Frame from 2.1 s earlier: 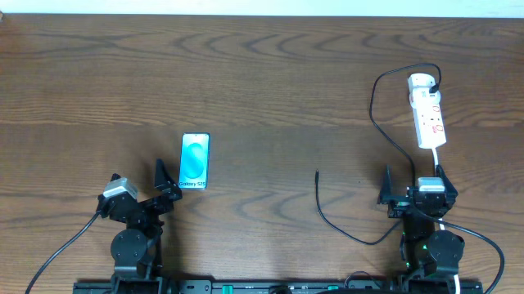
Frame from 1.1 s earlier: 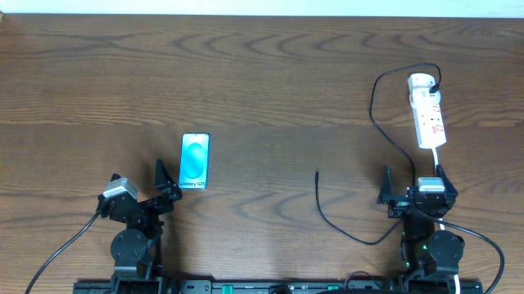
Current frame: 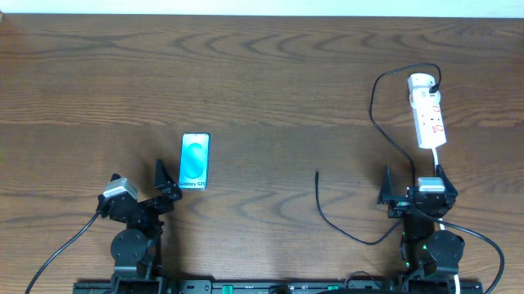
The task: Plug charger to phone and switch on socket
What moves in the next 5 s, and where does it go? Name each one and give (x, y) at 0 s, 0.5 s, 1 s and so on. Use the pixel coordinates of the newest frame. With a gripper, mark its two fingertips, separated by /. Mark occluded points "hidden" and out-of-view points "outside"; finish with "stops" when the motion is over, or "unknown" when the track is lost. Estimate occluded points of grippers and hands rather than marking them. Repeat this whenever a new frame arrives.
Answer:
robot's left gripper: (120, 174)/(160, 161) (119, 174)/(160, 160) (122, 171)/(164, 158) (137, 133)/(179, 124) (140, 130)/(182, 122) (140, 128)/(184, 122) (147, 125)/(190, 121) (151, 124)/(193, 122) (151, 121)/(193, 119) (157, 121)/(197, 118) (161, 138)/(200, 135)

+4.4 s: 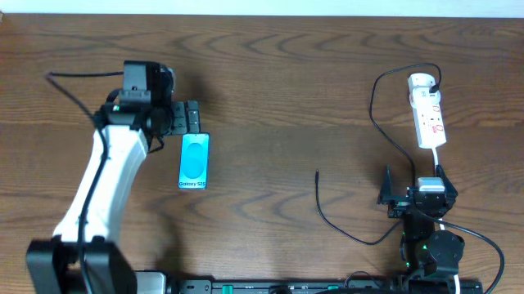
robot's left gripper: (155, 119)/(196, 116) (160, 138)/(199, 134) (168, 140)/(206, 137) (174, 144)/(211, 142) (175, 148)/(212, 146) (176, 144)/(213, 142) (177, 146)/(213, 144) (181, 150)/(217, 149) (182, 152)/(217, 151) (181, 154)/(217, 154) (180, 157)/(216, 156)

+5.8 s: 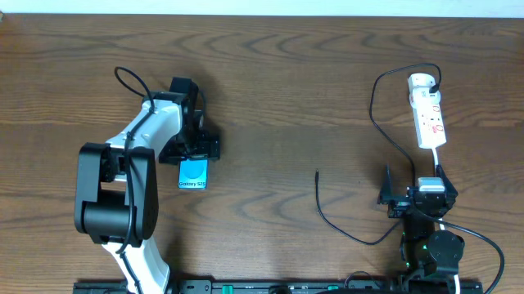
robot's left gripper: (179, 163)/(215, 160) (178, 163)/(214, 161) (178, 163)/(214, 161) (175, 165)/(211, 164) (178, 165)/(206, 164) stops

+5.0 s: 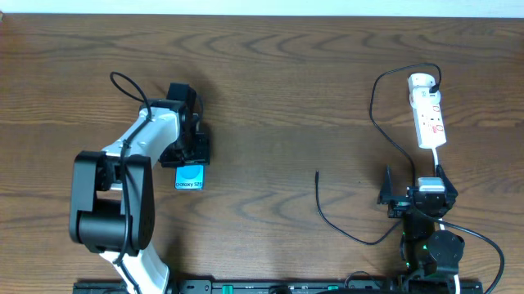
smartphone with blue screen: (191, 162) (189, 148) (193, 128) (199, 114) (205, 99) (213, 99) (218, 101) stops
robot's left gripper: (180, 165)/(204, 163) (178, 149)/(203, 147) (183, 131)/(209, 127) (207, 116)/(227, 105) (207, 111)/(209, 84) (218, 113)/(213, 82) (224, 115)/(219, 82) (226, 116)/(221, 82) (226, 116)/(221, 83) (226, 114)/(221, 81) (219, 107)/(213, 76)

